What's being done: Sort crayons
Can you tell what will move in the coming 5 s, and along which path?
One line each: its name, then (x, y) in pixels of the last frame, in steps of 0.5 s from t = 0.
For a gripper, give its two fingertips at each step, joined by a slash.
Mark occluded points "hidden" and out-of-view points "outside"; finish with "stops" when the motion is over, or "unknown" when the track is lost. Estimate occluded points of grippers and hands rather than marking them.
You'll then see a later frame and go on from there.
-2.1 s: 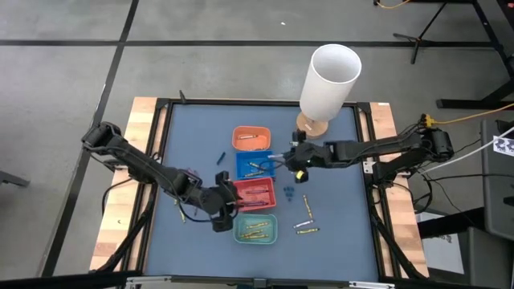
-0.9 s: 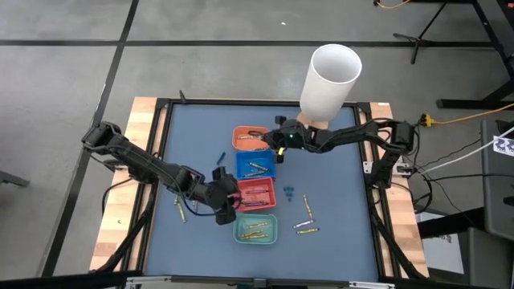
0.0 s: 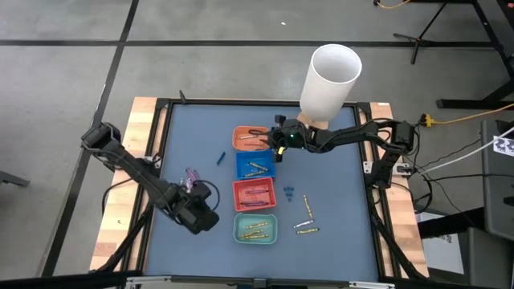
robot's left gripper: (205, 207)/(209, 211) (199, 212)/(203, 214) (194, 209)/(198, 211) (194, 209)/(199, 211) (195, 210)/(198, 211) (197, 210)/(198, 210) (206, 211)/(206, 211) (220, 205)/(220, 205) (234, 196)/(234, 197) (249, 194)/(249, 195) (249, 192)/(250, 197)
robot's right gripper: (260, 139)/(261, 134) (261, 139)/(261, 134) (261, 139)/(261, 134) (261, 139)/(261, 134) (261, 139)/(261, 134) (264, 137)/(264, 132) (277, 137)/(277, 132) (289, 143)/(289, 138) (296, 149)/(296, 144) (297, 150)/(298, 146) (303, 149)/(304, 145)

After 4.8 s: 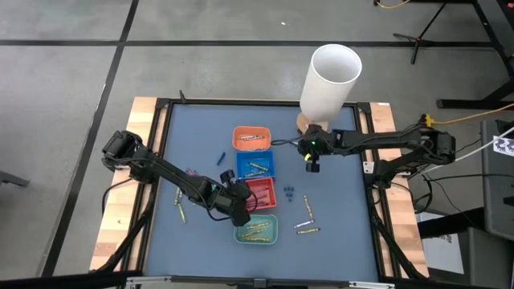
white lamp with wooden base: (328, 88) (328, 88) (328, 88) (328, 88) (328, 88) (328, 88) (328, 88) (328, 87) (328, 82) (317, 81) (309, 83)
white crayon: (298, 144) (298, 144) (298, 144) (298, 144) (298, 144) (298, 144) (296, 142) (290, 138) (279, 130) (279, 135) (276, 143)
robot's left gripper: (249, 193)/(250, 196) (249, 192)/(250, 197) (249, 192)/(250, 197) (249, 192)/(250, 197) (249, 192)/(250, 197) (249, 192)/(250, 197) (247, 190)/(249, 195) (231, 181)/(232, 186) (215, 174)/(217, 179) (217, 175)/(219, 180) (219, 176)/(221, 180)
robot's right gripper: (301, 152)/(301, 147) (304, 149)/(305, 144) (304, 146)/(305, 141) (304, 151)/(304, 147) (304, 152)/(305, 148) (304, 152)/(304, 150) (304, 150)/(304, 149) (291, 137)/(291, 136) (282, 131)/(282, 131) (281, 137)/(281, 136) (278, 142)/(278, 142)

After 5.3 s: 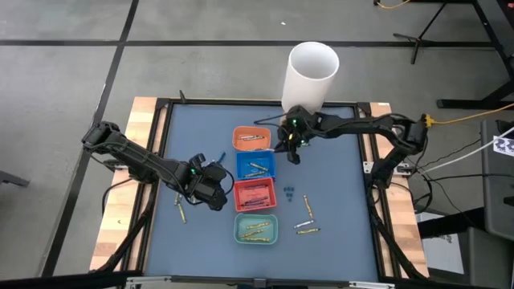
white crayon: (273, 150) (260, 141) (257, 141) stops
robot's left gripper: (219, 176)/(221, 180) (220, 177)/(223, 181) (221, 177)/(223, 181) (208, 173)/(212, 176) (207, 173)/(211, 175) (197, 175)/(201, 176) (195, 176)/(200, 177) (196, 177)/(200, 178) (198, 177)/(199, 177) (206, 176)/(207, 177) (225, 178)/(226, 179)
robot's right gripper: (275, 151)/(275, 151) (262, 142)/(262, 142) (258, 140)/(258, 139) (258, 140)/(258, 138) (258, 142)/(259, 137) (260, 143)/(260, 138) (260, 144)/(260, 138) (260, 144)/(260, 138) (265, 142)/(265, 136) (279, 159)/(278, 155) (288, 172)/(286, 167)

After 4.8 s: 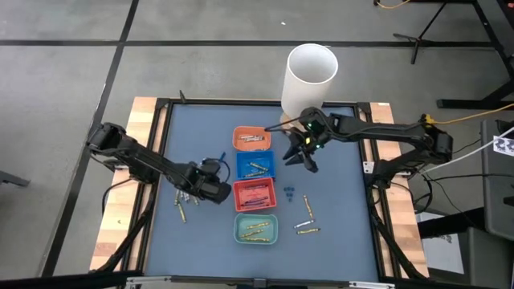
robot's left gripper: (217, 178)/(217, 178) (244, 181)/(245, 182) (256, 185)/(256, 186) (260, 190)/(260, 191) (260, 193)/(260, 194) (259, 192)/(260, 197) (259, 189)/(260, 194) (260, 188)/(261, 193) (260, 188)/(261, 193) (258, 190)/(259, 195) (252, 194)/(252, 199)
robot's right gripper: (286, 164)/(284, 160) (293, 189)/(291, 184) (300, 200)/(298, 194) (311, 203)/(310, 197) (314, 219)/(312, 213) (310, 225)/(308, 219) (305, 228)/(303, 222) (305, 227)/(303, 222) (306, 225)/(304, 220) (305, 223)/(305, 223) (304, 221)/(303, 220)

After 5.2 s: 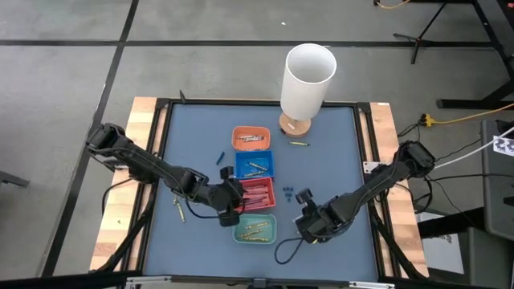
white crayon: (300, 218) (287, 192) (265, 148) (261, 146) (257, 143) stops
robot's left gripper: (249, 193)/(249, 199) (248, 193)/(248, 199) (248, 193)/(248, 199) (247, 193)/(248, 198) (238, 191)/(240, 196) (218, 193)/(222, 197) (209, 199)/(213, 202) (200, 201)/(204, 203) (197, 201)/(201, 202) (191, 201)/(196, 202) (190, 203)/(195, 204)
robot's right gripper: (304, 215)/(304, 214) (291, 183)/(290, 182) (272, 145)/(271, 144) (257, 137)/(257, 136) stops

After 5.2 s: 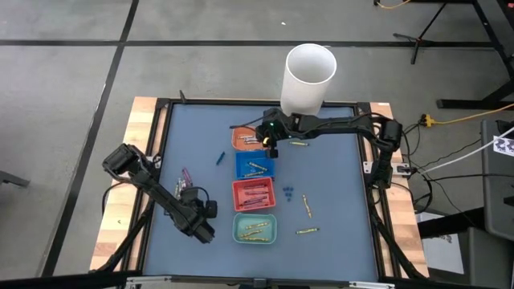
purple crayon: (188, 175) (188, 175) (191, 171) (196, 164) (198, 157) (198, 156) (198, 156) hidden hidden hidden hidden
purple crayon: (186, 177) (186, 177) (189, 174) (195, 169) (195, 169) (194, 173) hidden (194, 179) stops
yellow crayon: hidden hidden hidden (197, 190) (202, 185) (216, 183) (239, 169) (259, 167) stops
robot's left gripper: (189, 205)/(194, 205) (192, 203)/(197, 203) (193, 202)/(197, 202) (195, 201)/(195, 201) (200, 197)/(201, 197) (213, 194)/(213, 195) (231, 176)/(231, 177) (245, 168)/(245, 169) (244, 165)/(245, 166) stops
robot's right gripper: (257, 140)/(257, 134) (260, 136)/(260, 129) (261, 135)/(261, 129) (267, 136)/(267, 129) (280, 130)/(280, 122) (290, 132)/(290, 125) (306, 144)/(306, 137) (309, 151)/(308, 145) (304, 157)/(304, 150) (300, 149)/(301, 143) (303, 146)/(304, 140)

